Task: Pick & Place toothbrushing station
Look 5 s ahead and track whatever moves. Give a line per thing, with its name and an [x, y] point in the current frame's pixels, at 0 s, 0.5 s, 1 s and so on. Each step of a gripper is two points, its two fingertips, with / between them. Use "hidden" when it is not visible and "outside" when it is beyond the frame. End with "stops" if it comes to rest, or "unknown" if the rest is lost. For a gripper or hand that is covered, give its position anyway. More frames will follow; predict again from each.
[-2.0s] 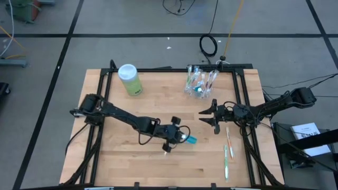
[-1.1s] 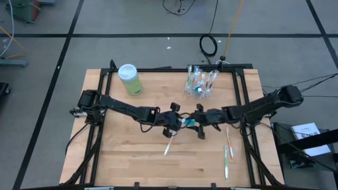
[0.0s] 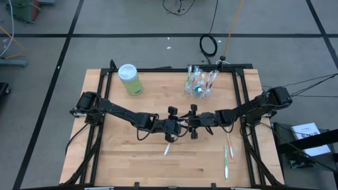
teal toothpaste tube: [185, 123] [185, 125] [185, 125] [184, 126] [184, 125] [182, 124] [189, 113] [195, 99] [197, 89] stops
robot's left gripper: [183, 121]/[183, 124] [185, 122]/[184, 125] [186, 122]/[185, 126] [185, 124]/[185, 128] [185, 122]/[185, 126] [184, 118]/[184, 125] [180, 115]/[181, 121] [168, 101]/[171, 108] [160, 92]/[163, 98] stops
robot's right gripper: [180, 126]/[180, 119] [179, 129]/[179, 119] [179, 129]/[179, 119] [179, 128]/[179, 120] [179, 127]/[179, 121] [179, 126]/[179, 121] [181, 118]/[182, 113] [191, 91]/[195, 88] [192, 85]/[196, 82] stops

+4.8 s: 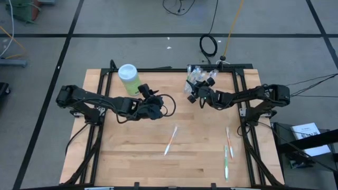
robot's left gripper: [159, 90]/[162, 96] [159, 92]/[162, 98] [154, 95]/[157, 102] [154, 95]/[158, 102] [154, 95]/[158, 102] stops
robot's right gripper: [191, 85]/[196, 82] [190, 87]/[194, 82] [187, 112]/[189, 107] [179, 132]/[181, 128] [174, 129]/[177, 126] [172, 130]/[174, 126] [169, 129]/[170, 127] [164, 128]/[164, 127] [169, 140]/[167, 134] [170, 141]/[166, 135] [168, 138]/[167, 136]

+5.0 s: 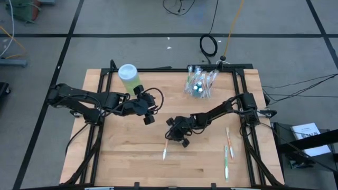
orange and white toothbrush: [167, 144] [173, 128] [196, 104] [211, 88] [212, 88] [211, 87] [210, 85] stops
robot's right gripper: [168, 138]/[167, 136] [176, 125]/[176, 125] [199, 101]/[199, 101] [216, 83]/[216, 83] [220, 81]/[220, 81] [209, 87]/[209, 87] [207, 88]/[206, 87] [212, 84]/[213, 82] [209, 87]/[210, 84] [208, 89]/[211, 83] [198, 107]/[202, 101]

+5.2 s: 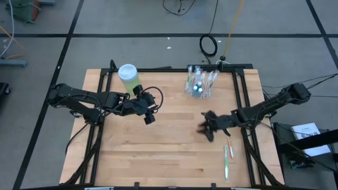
green toothbrush: [226, 163] [226, 163] [226, 163] [226, 163] [226, 163] [222, 161] [209, 154] [196, 113] [191, 88] [191, 81] [189, 82]
robot's left gripper: [155, 98]/[158, 105] [155, 98]/[158, 105] [157, 97]/[160, 104] [157, 99]/[160, 106] [158, 100]/[161, 107] [158, 100]/[161, 107] [161, 99]/[164, 106] stops
robot's right gripper: [196, 129]/[198, 124] [210, 142]/[212, 139] [220, 150]/[223, 149] [227, 155]/[230, 154] [225, 153]/[228, 151] [222, 151]/[223, 151] [207, 148]/[207, 148] [189, 123]/[189, 123] [195, 79]/[195, 79] [191, 78]/[191, 78] [190, 82]/[191, 81]

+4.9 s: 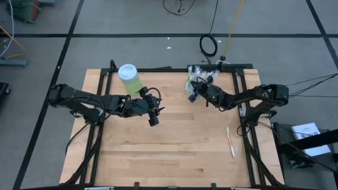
orange and white toothbrush: [230, 142] [230, 142] [230, 142] [230, 142] [228, 142] [221, 143] [214, 144] [202, 129] [201, 96] [212, 80] [211, 80]
robot's right gripper: [190, 82]/[190, 81] [189, 84]/[192, 81] [193, 110]/[195, 106] [198, 126]/[198, 123] [230, 144]/[233, 143] [228, 136]/[232, 134] [221, 138]/[222, 138] [198, 127]/[198, 127] [201, 96]/[201, 96] [213, 79]/[213, 79] [213, 76]/[213, 76]

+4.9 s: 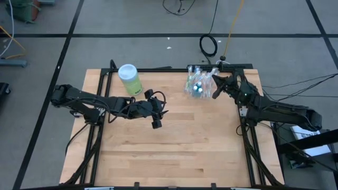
robot's left gripper: [166, 103]/[168, 110] [166, 103]/[168, 110] [165, 101]/[167, 109] [153, 103]/[155, 111] [142, 98]/[144, 106] [133, 100]/[134, 108] [126, 100]/[127, 108] [128, 104]/[129, 112] [131, 103]/[131, 111] [133, 106]/[133, 113] [133, 106]/[134, 113]
robot's right gripper: [213, 75]/[213, 75] [212, 85]/[212, 85] [213, 89]/[213, 88] [217, 98]/[219, 95] [211, 103]/[212, 100] [211, 108]/[211, 106] [212, 109]/[212, 109] [213, 108]/[213, 108] [214, 111]/[214, 111] [212, 114]/[212, 114] [210, 117]/[210, 117]

